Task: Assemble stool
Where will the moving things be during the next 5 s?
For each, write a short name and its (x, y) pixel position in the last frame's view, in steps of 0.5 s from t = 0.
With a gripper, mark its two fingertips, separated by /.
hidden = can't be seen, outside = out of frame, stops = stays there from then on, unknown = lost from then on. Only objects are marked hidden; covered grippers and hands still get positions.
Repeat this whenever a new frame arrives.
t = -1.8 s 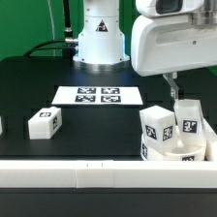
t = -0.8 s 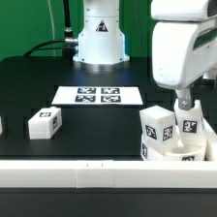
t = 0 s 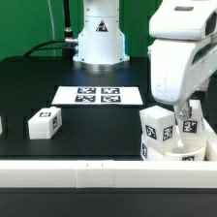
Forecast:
round white stool seat: (173, 148) (173, 148) (171, 147) (173, 145) (173, 145) (174, 146) (175, 147) (175, 148) (174, 146) (171, 142) (172, 145)
white stool leg: (159, 131) (157, 131) (152, 127) (150, 124) (151, 122) (153, 125) (157, 129) (162, 131) (164, 126) (158, 121) (153, 125)
white stool leg: (190, 123) (190, 123) (189, 123) (191, 123) (193, 124) (195, 124) (199, 125) (202, 125) (203, 126) (202, 125) (200, 124)
gripper: (185, 118)/(197, 104) (186, 115)/(195, 107) (179, 115)/(195, 109) (180, 113)/(202, 110) (181, 111)/(204, 112) (190, 111)/(210, 115) (194, 110)/(210, 116) (200, 109)/(211, 117) (208, 109)/(210, 117) (212, 109)/(210, 117) (204, 95)/outside

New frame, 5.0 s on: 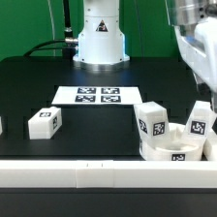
gripper: (204, 95)/outside (194, 92)/(215, 102) (166, 91)/(199, 99) (127, 88)/(160, 92) (105, 90)/(142, 93) (54, 85)/(89, 86) (49, 90)/(86, 93) (32, 93)/(69, 95) (26, 94)/(63, 95) (26, 102)/(63, 103) (24, 107)/(61, 108)

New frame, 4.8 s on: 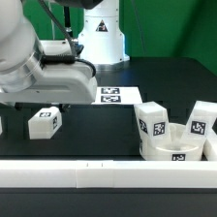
white stool leg: (45, 123) (45, 123) (45, 123) (45, 123) (46, 123) (57, 105) (69, 88) (72, 94) (78, 91) (86, 89) (98, 91)
gripper: (23, 108)/(60, 109) (24, 108)/(59, 109) (23, 122)/(58, 123) (27, 126)/(60, 127) (34, 127)/(52, 127) (40, 116)/(59, 116) (62, 86)/(83, 88) (61, 91)/(82, 93) (72, 76)/(93, 77) (75, 82)/(96, 83) (87, 79)/(106, 79)

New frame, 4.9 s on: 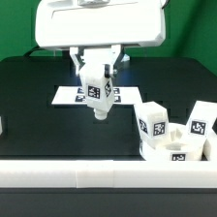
white stool leg: (97, 91) (100, 93) (145, 85) (158, 90) (163, 92) (164, 90) (164, 90) (165, 92) (166, 96) (166, 98) (166, 99)
gripper: (86, 77)/(106, 77) (90, 79)/(110, 79) (133, 73)/(153, 72) (145, 80)/(164, 78) (154, 80)/(173, 78) (153, 78)/(172, 76) (153, 78)/(172, 76) (153, 78)/(173, 76) (157, 85)/(176, 83) (155, 86)/(175, 84) (155, 86)/(175, 85)

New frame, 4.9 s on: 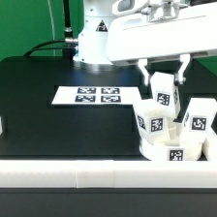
white stool leg: (165, 99) (166, 100) (168, 104) (171, 103) (170, 105) (168, 106) stops
gripper: (155, 86)/(175, 85) (155, 88)/(175, 87) (157, 92)/(177, 91) (162, 91)/(182, 91) (152, 94)/(187, 93) (141, 91)/(179, 90) (127, 82)/(165, 81) (127, 86)/(164, 84) (123, 74)/(160, 70) (140, 76)/(180, 74) (142, 79)/(181, 73)

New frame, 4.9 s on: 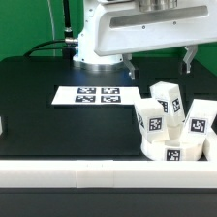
round white stool seat: (172, 142) (172, 142) (172, 142) (172, 142) (172, 142) (172, 142) (172, 142) (171, 142) (170, 142) (168, 142) (168, 142)
white stool leg: (151, 121) (151, 121) (151, 121) (151, 121) (151, 121) (151, 121) (151, 121) (150, 121) (149, 121) (148, 121) (147, 120)
white stool leg: (199, 122) (199, 122) (199, 122) (199, 122) (199, 122) (199, 122) (198, 122) (197, 121) (196, 121) (195, 121) (194, 122)
gripper: (140, 78)/(179, 73) (156, 80)/(185, 74) (158, 85)/(182, 78) (156, 93)/(180, 86) (156, 95)/(181, 87) (160, 94)/(185, 87) (157, 97)/(181, 89) (161, 95)/(175, 91) (160, 94)/(177, 92) (158, 94)/(178, 94) (160, 93)/(179, 96)

